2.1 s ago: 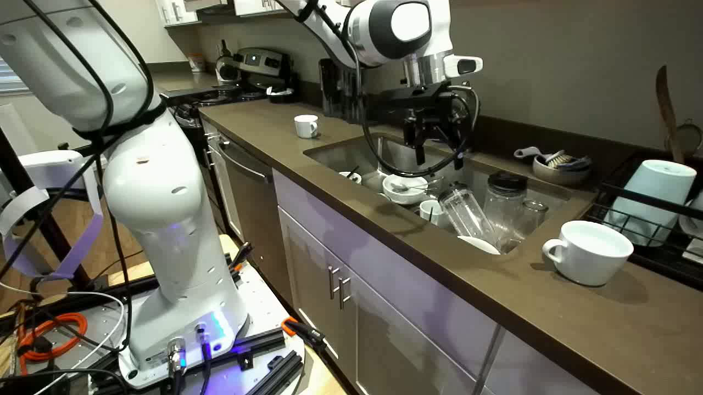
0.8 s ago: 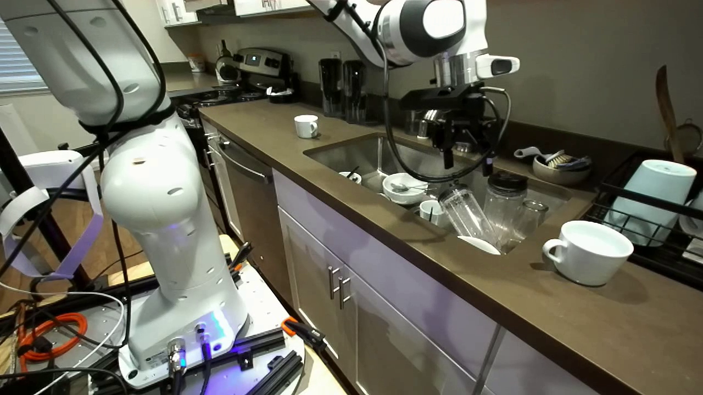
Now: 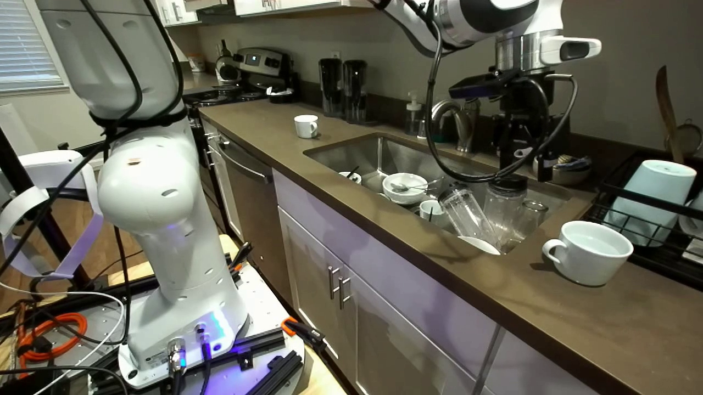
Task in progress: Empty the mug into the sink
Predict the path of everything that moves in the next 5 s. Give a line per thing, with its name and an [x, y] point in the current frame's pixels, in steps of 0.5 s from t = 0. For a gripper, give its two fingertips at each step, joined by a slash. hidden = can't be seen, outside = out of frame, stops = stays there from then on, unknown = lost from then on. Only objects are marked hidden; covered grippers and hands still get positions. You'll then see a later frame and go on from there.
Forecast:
gripper: [544, 181]/[509, 171] [571, 200]/[540, 182] [559, 218]/[541, 193] [565, 234]/[550, 208] [602, 243]/[581, 215] [611, 252]/[590, 223] [602, 254]/[582, 225] [600, 255]/[580, 226] [586, 263]/[568, 234] [593, 240]/[573, 213] [584, 236]/[564, 209]

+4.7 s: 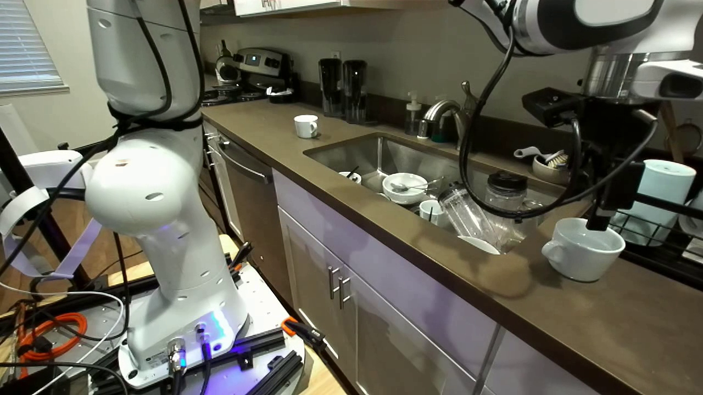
large white mug: [584, 249] [584, 249] [584, 249] [584, 249] [584, 249] [587, 247] [589, 247] [593, 248] [595, 248] stops
gripper: [595, 229]/[574, 203] [571, 247]/[551, 219] [557, 258]/[534, 227] [545, 264]/[519, 231] [553, 269]/[522, 236] [568, 275]/[539, 246] [573, 273]/[544, 246] [570, 272]/[547, 250] [575, 269]/[553, 248] [573, 267]/[555, 250] [567, 264]/[558, 256]

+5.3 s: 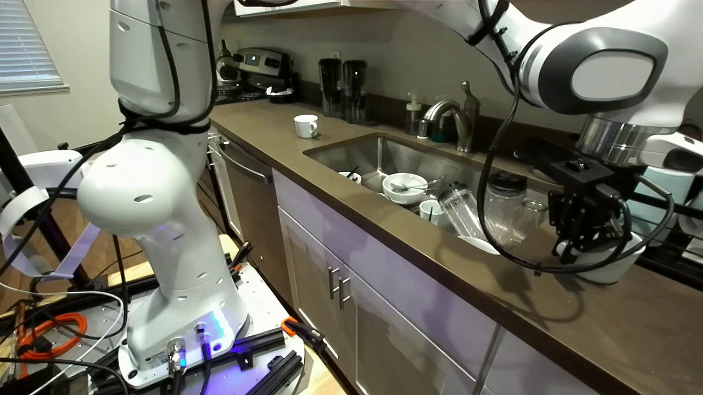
large white mug: [601, 250] [591, 251] [566, 248] [543, 229] [518, 211] [493, 198] [470, 188] [462, 185] [459, 181] [457, 177] [456, 173]
gripper: [566, 263]/[560, 257] [558, 264]/[552, 258] [533, 259]/[527, 253] [514, 242]/[508, 236] [496, 225]/[489, 221] [468, 209]/[462, 206] [457, 210]/[450, 207] [452, 209]/[445, 206] [444, 195]/[437, 194] [459, 181]/[452, 183] [469, 168]/[463, 172]

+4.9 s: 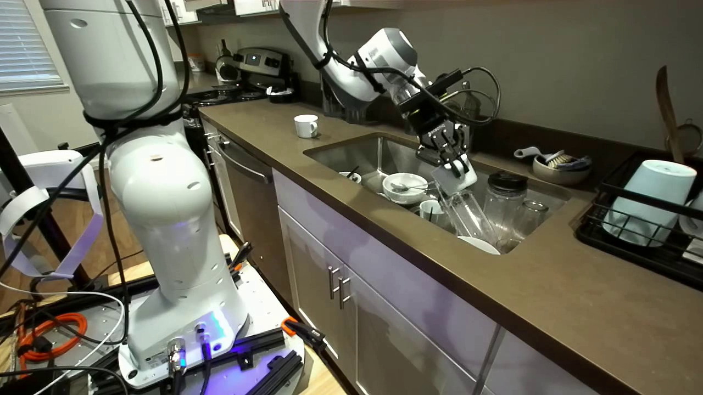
large white mug: [455, 174] [458, 169] [454, 162] [441, 156] [440, 155] [440, 158] [436, 170] [451, 177] [461, 183] [477, 184] [493, 184]
gripper: [468, 172]/[461, 176] [471, 160]/[466, 165] [464, 148]/[460, 154] [443, 136]/[439, 142] [443, 135]/[439, 142] [442, 138]/[438, 144] [439, 154]/[435, 160] [457, 169]/[451, 174] [470, 182]/[462, 186] [478, 190]/[470, 193] [497, 193]/[489, 196]

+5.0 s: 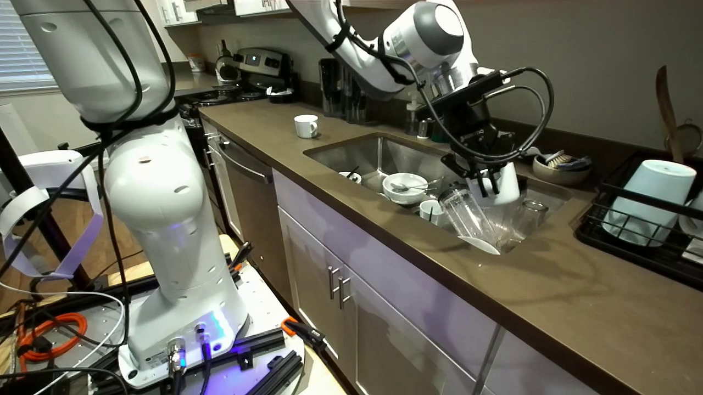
large white mug: [493, 184] [507, 193] [519, 203] [525, 210] [527, 214] [536, 221] [558, 231] [575, 244] [588, 251] [597, 254] [598, 255]
gripper: [497, 193]/[489, 196] [508, 205]/[499, 206] [519, 221]/[510, 220] [522, 222]/[512, 222] [521, 227]/[511, 227] [527, 239]/[518, 237] [544, 249]/[535, 246] [559, 263]/[549, 259] [564, 268]/[555, 262] [574, 268]/[564, 262] [573, 273]/[564, 267]

